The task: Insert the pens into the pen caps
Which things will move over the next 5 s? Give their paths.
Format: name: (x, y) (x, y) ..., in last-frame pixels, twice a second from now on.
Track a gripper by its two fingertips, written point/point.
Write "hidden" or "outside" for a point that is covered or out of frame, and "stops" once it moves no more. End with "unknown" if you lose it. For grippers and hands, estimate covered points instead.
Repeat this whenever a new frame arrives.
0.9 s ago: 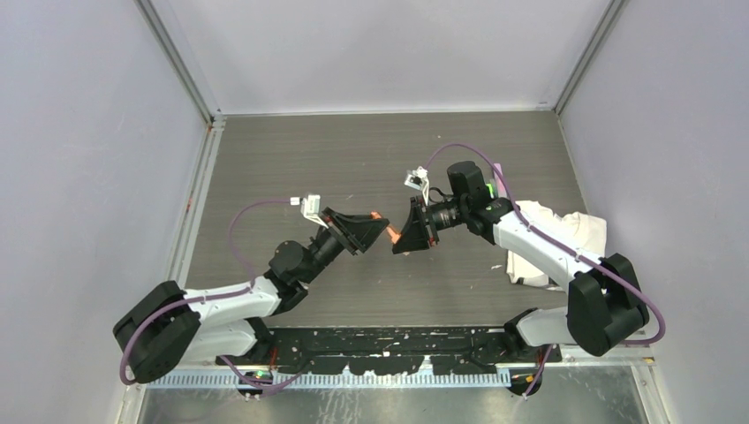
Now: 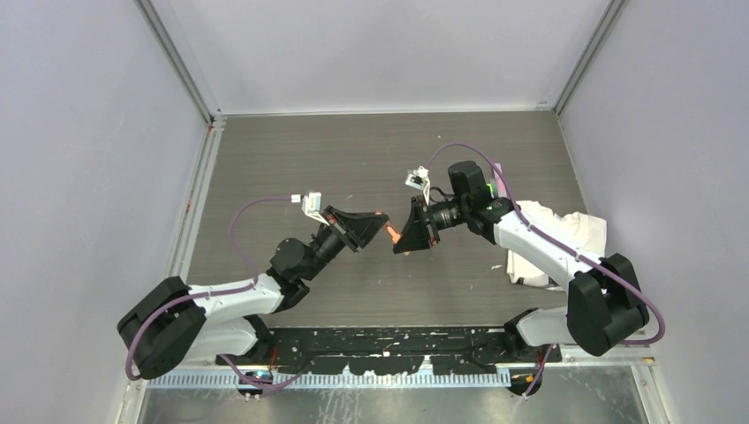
orange highlighter pen: (396, 238) (394, 233) (394, 239) (381, 230) (382, 233) (389, 235) (392, 234) (390, 232) stops
orange pen cap: (380, 216) (379, 214) (371, 216) (353, 210) (355, 211) (366, 212) (370, 212) (364, 208) stops
robot's left gripper: (384, 213)/(386, 214) (383, 212)/(384, 213) (374, 213)/(376, 214) (353, 206)/(355, 206) (358, 210)/(360, 211) (372, 211)/(373, 211) (372, 209)/(373, 209) (367, 206)/(368, 206) stops

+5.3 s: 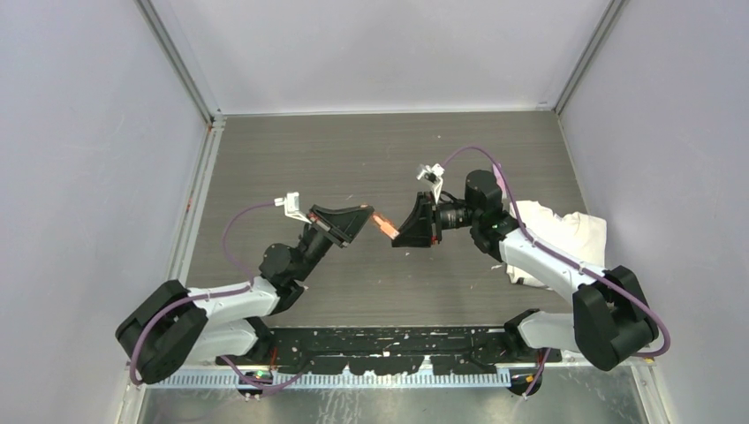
orange highlighter pen: (386, 227) (391, 226) (398, 224) (407, 229) (406, 203) (430, 194) hidden hidden (480, 207) stops
orange pen cap: (367, 208) (378, 210) (388, 206) (398, 212) (398, 192) (422, 183) hidden hidden (476, 196) stops
robot's left gripper: (371, 206)/(372, 207) (382, 208)/(382, 208) (394, 206)/(394, 206) (404, 212)/(405, 213) (388, 220)/(400, 226) (361, 230)/(381, 238) (355, 237)/(375, 246) (358, 235)/(380, 245) (333, 196)/(360, 200) (309, 191)/(341, 199) (307, 199)/(339, 209)
robot's right gripper: (391, 242)/(391, 239) (391, 238)/(390, 235) (400, 234)/(401, 231) (407, 240)/(406, 237) (409, 219)/(410, 215) (435, 208)/(439, 205) (476, 217)/(484, 214) (479, 184)/(512, 172) (482, 174)/(517, 168) (480, 166)/(514, 164) (480, 159)/(513, 158)

